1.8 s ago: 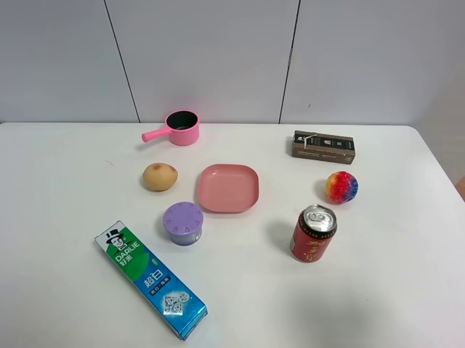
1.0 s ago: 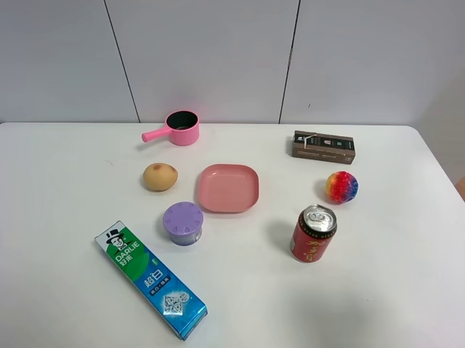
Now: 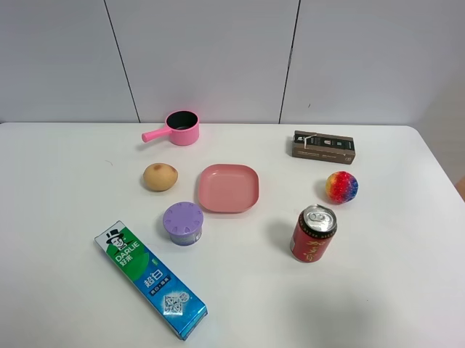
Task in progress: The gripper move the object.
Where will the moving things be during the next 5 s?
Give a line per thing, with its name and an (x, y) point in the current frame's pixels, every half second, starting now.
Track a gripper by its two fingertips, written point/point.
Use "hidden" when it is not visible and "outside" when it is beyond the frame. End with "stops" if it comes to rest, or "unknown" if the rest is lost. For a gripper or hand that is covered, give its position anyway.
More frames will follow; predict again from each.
black robot gripper: outside outside (11, 208)/(60, 197) (39, 210)/(100, 199) (60, 211)/(120, 195) (80, 210)/(135, 190) (87, 209)/(141, 187) (82, 218)/(135, 188) (81, 253)/(139, 215) (94, 258)/(148, 221) (106, 262)/(156, 227)

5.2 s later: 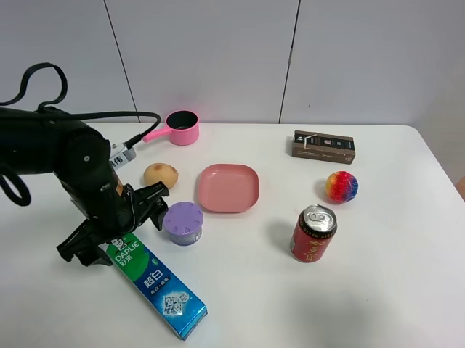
blue-green Darlie toothpaste box: (150, 279) (150, 279) (150, 279) (150, 279) (150, 279) (150, 279) (150, 279) (154, 277) (156, 276) (151, 275) (130, 267)
black robot gripper: (111, 264)/(160, 229) (113, 266)/(160, 232) (116, 269)/(161, 234) (119, 273)/(162, 239) (121, 278)/(164, 245) (123, 278)/(166, 246) (124, 277)/(167, 246) (128, 274)/(163, 250) (132, 271)/(160, 251) (128, 268)/(158, 250) (105, 257)/(140, 238)

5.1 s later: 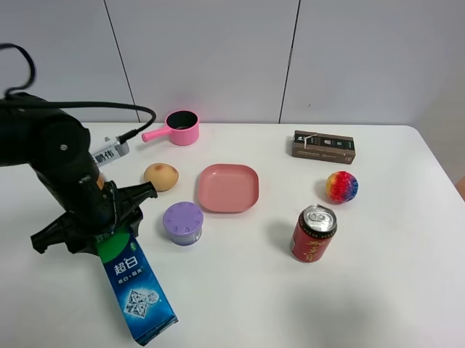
blue-green Darlie toothpaste box: (126, 265) (115, 234) (147, 214) (227, 217) (312, 241) (325, 245) (322, 228) (353, 251) (314, 268) (315, 276) (315, 287)
black robot gripper: (100, 254)/(137, 236) (87, 213)/(135, 200) (125, 185)/(177, 186) (211, 183)/(264, 202) (303, 201)/(353, 238) (316, 208)/(369, 243) (313, 193)/(366, 223) (343, 220)/(395, 257) (321, 236)/(356, 266) (321, 247)/(354, 275) (322, 258)/(356, 287)

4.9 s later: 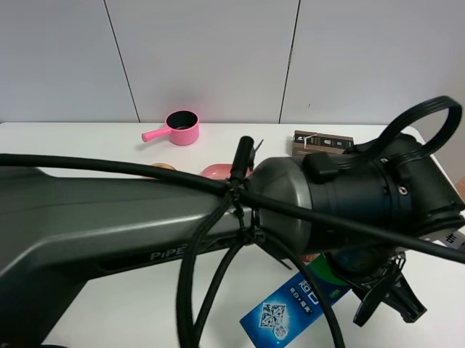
blue-green Darlie toothpaste box: (318, 286) (308, 290) (301, 302) (300, 312) (302, 316) (303, 315) (302, 315) (302, 317) (301, 318) (304, 316) (305, 316)
black robot gripper: (325, 257)/(359, 286) (315, 263)/(346, 290) (307, 276)/(337, 301) (305, 285)/(334, 311) (306, 290)/(335, 316) (306, 288)/(336, 315) (306, 289)/(336, 315) (306, 291)/(335, 317) (305, 290)/(334, 317) (301, 286)/(343, 322) (293, 278)/(354, 329)

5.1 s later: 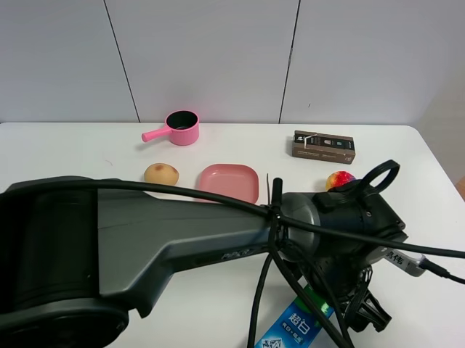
black robot gripper: (291, 276)/(355, 330) (293, 264)/(358, 320) (294, 252)/(361, 310) (278, 191)/(340, 244) (241, 123)/(301, 169) (140, 29)/(206, 64) outside outside outside outside outside

